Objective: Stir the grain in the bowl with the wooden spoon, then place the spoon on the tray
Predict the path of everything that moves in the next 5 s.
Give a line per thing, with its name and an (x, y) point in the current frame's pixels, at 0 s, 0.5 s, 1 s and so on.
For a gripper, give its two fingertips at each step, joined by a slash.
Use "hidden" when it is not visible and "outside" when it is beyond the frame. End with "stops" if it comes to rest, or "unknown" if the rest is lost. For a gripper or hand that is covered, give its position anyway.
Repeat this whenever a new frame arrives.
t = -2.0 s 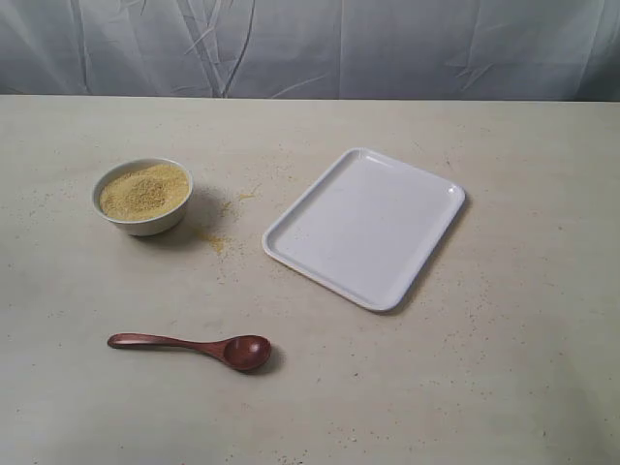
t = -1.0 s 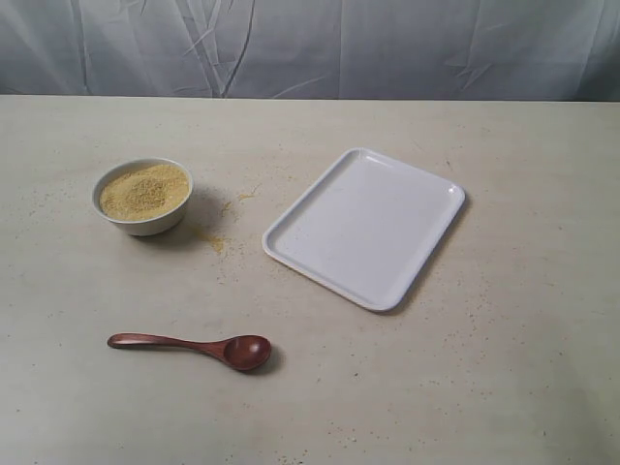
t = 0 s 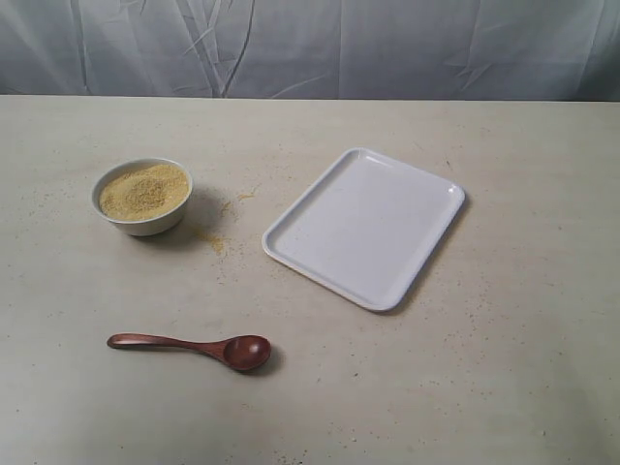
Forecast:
dark red wooden spoon: (198, 350) (198, 350) (198, 350) (198, 352) (174, 210) (134, 192) (119, 191) stops
robot's left gripper: outside (79, 285)/(80, 286) (165, 328)/(158, 359) (167, 342)/(163, 361) (138, 207)/(138, 221) (73, 176)/(75, 189) (92, 191)/(95, 202) (85, 154)/(102, 192) (71, 57)/(77, 58) outside (45, 254)/(60, 228)

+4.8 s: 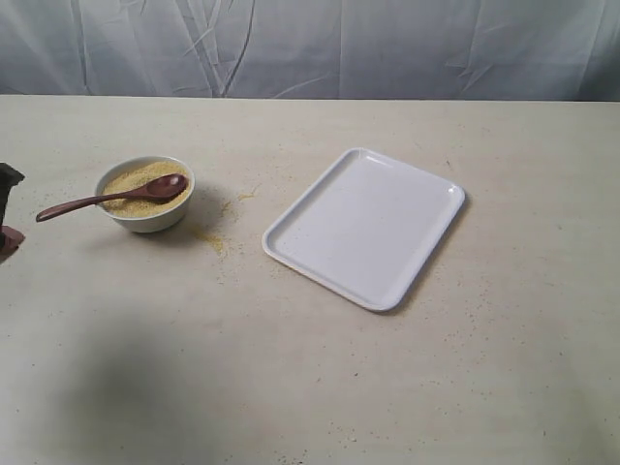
robot's left gripper: (12, 233)/(15, 228) (78, 245)/(97, 197) (101, 236)/(116, 194) (61, 229)/(73, 187) (63, 180)/(79, 141) (40, 218)/(64, 180) (61, 192)/(79, 152) (56, 233)/(77, 191) (62, 204)/(75, 158) (48, 211)/(56, 165) (25, 189)/(34, 144)

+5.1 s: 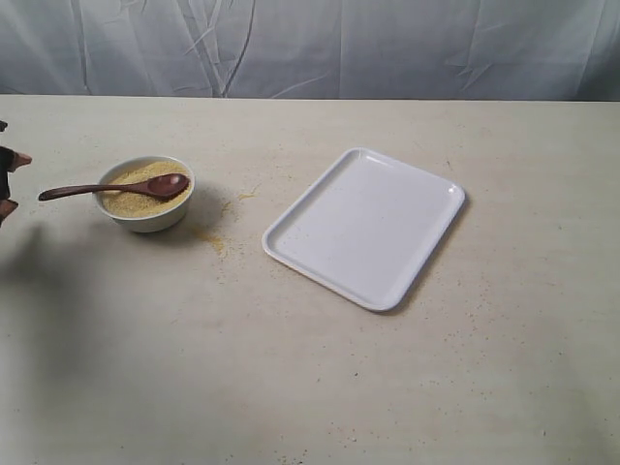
dark red wooden spoon: (121, 189) (121, 189) (121, 189) (116, 168) (101, 138) (112, 150) (124, 146) (113, 152) (105, 153) (105, 154) (113, 141)
robot's left gripper: (14, 197)/(26, 153) (29, 213)/(37, 167) (71, 194)/(69, 154) (62, 141)/(60, 134) (17, 78)/(17, 71) (73, 81)/(79, 79) (101, 103)/(106, 101) (74, 91)/(80, 89) (77, 89)/(83, 87) (81, 107)/(87, 105) (86, 77)/(92, 76)

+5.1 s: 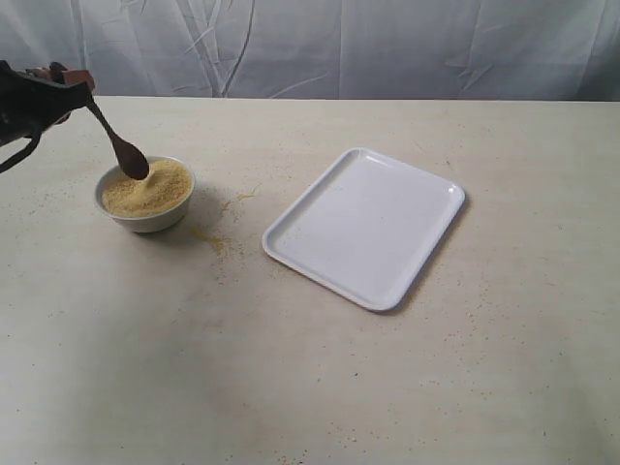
dark red wooden spoon: (114, 138) (131, 160) (114, 147) (196, 140) (277, 134) (322, 152) (342, 189) (362, 225) (371, 238) stops
robot's left gripper: (84, 80)/(90, 79) (109, 114)/(114, 112) (88, 88)/(95, 87) (83, 38)/(90, 38) (240, 30)/(246, 29) (370, 112)/(375, 110) (366, 169)/(377, 165) (323, 174)/(361, 169) (313, 168)/(345, 166) (269, 71)/(269, 71) (39, 54)/(40, 54)

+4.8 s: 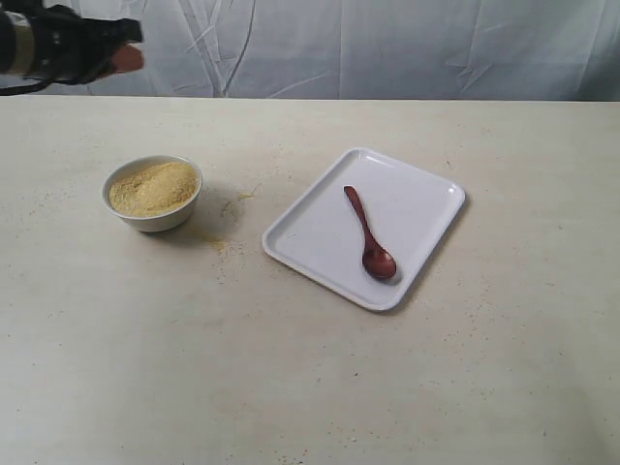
robot's left gripper: (142, 58)/(142, 58) outside (23, 192)/(24, 192) outside outside outside outside stops

